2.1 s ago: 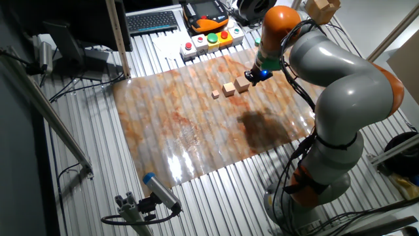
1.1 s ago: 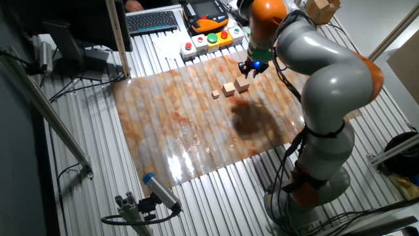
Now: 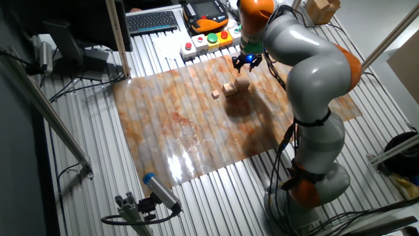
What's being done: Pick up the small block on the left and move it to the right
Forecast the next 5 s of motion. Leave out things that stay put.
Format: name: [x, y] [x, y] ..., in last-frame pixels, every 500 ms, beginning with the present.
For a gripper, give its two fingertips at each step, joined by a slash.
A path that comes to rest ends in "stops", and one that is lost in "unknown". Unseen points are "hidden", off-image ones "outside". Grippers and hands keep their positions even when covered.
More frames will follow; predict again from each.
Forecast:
gripper: [239, 70]/[249, 70] [238, 72]/[247, 71] [238, 75]/[247, 74] [238, 74]/[247, 74] [238, 74]/[247, 74] [239, 72]/[252, 71] [235, 73]/[247, 72] [232, 75]/[247, 73] [233, 77]/[248, 75] stops

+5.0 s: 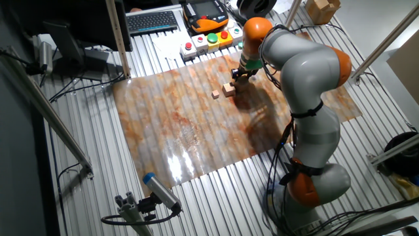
large wooden block: [242, 84] [241, 83] [239, 83] [237, 82] [235, 82] [235, 82] [234, 82] [231, 81] [220, 83] [209, 86] [195, 91]
gripper: [235, 79]/[246, 77] [236, 78]/[245, 76] [234, 78]/[244, 77] [230, 76]/[241, 77] [230, 76]/[241, 77] [230, 76]/[240, 77] [230, 76]/[241, 77] [225, 72]/[236, 75] [216, 70]/[227, 73] [206, 77]/[217, 82] [195, 82]/[206, 85]

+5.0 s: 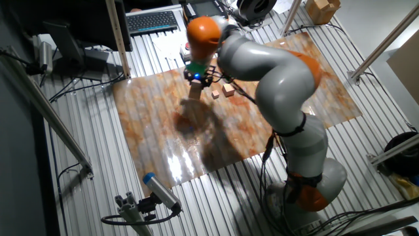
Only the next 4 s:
gripper: [194, 82]/[205, 86] [189, 84]/[200, 88] [190, 85]/[201, 88] [189, 87]/[200, 90] [189, 87]/[199, 91] [188, 86]/[199, 91] [190, 82]/[201, 86] [197, 78]/[202, 79] [206, 74]/[206, 74]

